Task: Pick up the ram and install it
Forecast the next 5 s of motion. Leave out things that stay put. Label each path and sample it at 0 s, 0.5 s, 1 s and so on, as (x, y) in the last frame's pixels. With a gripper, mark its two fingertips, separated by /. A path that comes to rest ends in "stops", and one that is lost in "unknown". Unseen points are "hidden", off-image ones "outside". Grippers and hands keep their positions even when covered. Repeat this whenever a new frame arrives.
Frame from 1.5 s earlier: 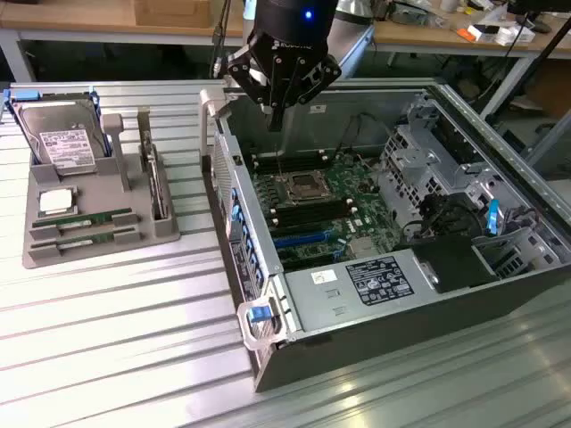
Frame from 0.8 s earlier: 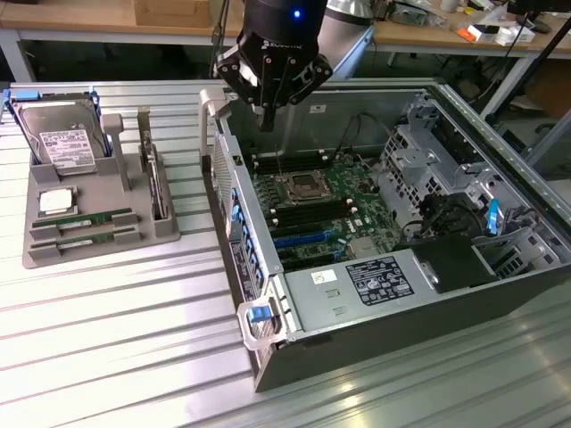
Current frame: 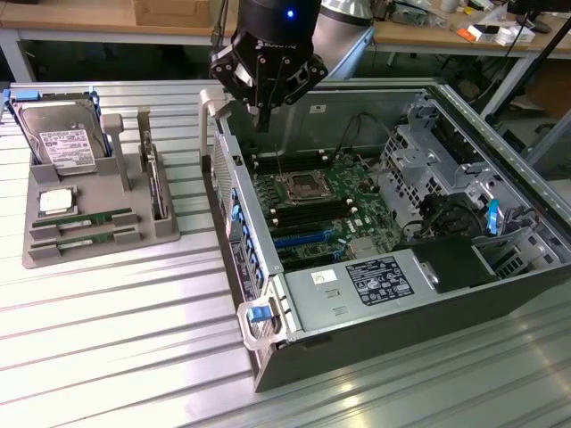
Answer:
gripper: (264, 128)/(263, 128) (258, 128)/(258, 128) (254, 129)/(254, 129) (248, 129)/(247, 129) (243, 129)/(242, 129) (237, 130)/(237, 130) (234, 130)/(233, 130) (230, 130)/(230, 130) (227, 130)/(227, 130) (223, 131)/(223, 131) (219, 131)/(218, 131)

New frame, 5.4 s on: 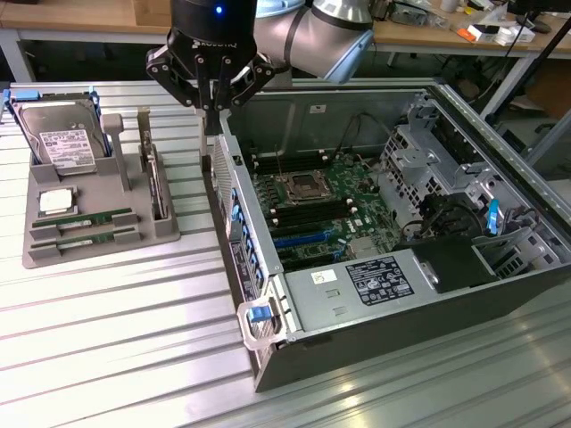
gripper: (214, 131)/(214, 131) (208, 131)/(208, 132) (202, 132)/(202, 132) (197, 132)/(196, 132) (190, 133)/(190, 133) (184, 133)/(183, 133) (179, 133)/(179, 133) (176, 134)/(175, 134) (172, 134)/(171, 134) (166, 134)/(166, 134) (163, 134)/(163, 134)

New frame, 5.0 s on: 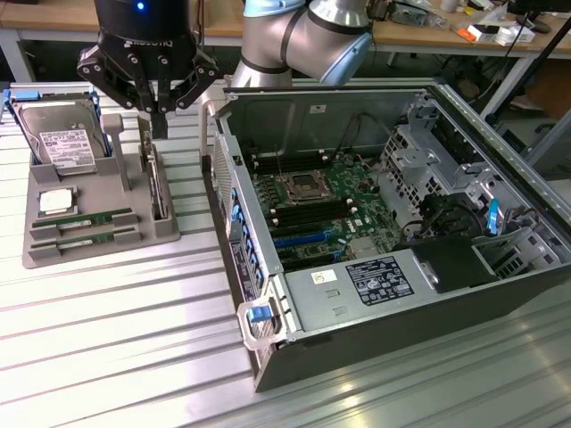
gripper: (163, 134)/(163, 134) (160, 135)/(159, 135) (156, 135)/(156, 135) (153, 135)/(152, 135) (149, 135)/(149, 135) (146, 136)/(146, 136) (139, 136)/(139, 136) (135, 136)/(135, 136) (130, 137)/(130, 137) (125, 137)/(124, 137) (115, 138)/(114, 138)

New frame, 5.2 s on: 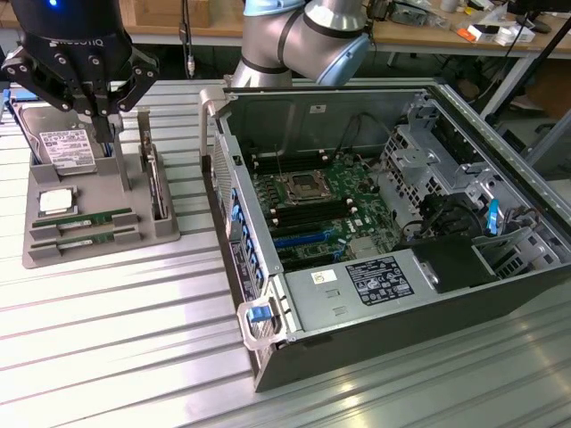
gripper: (111, 138)/(110, 138) (104, 139)/(103, 139) (103, 139)/(102, 139) stops

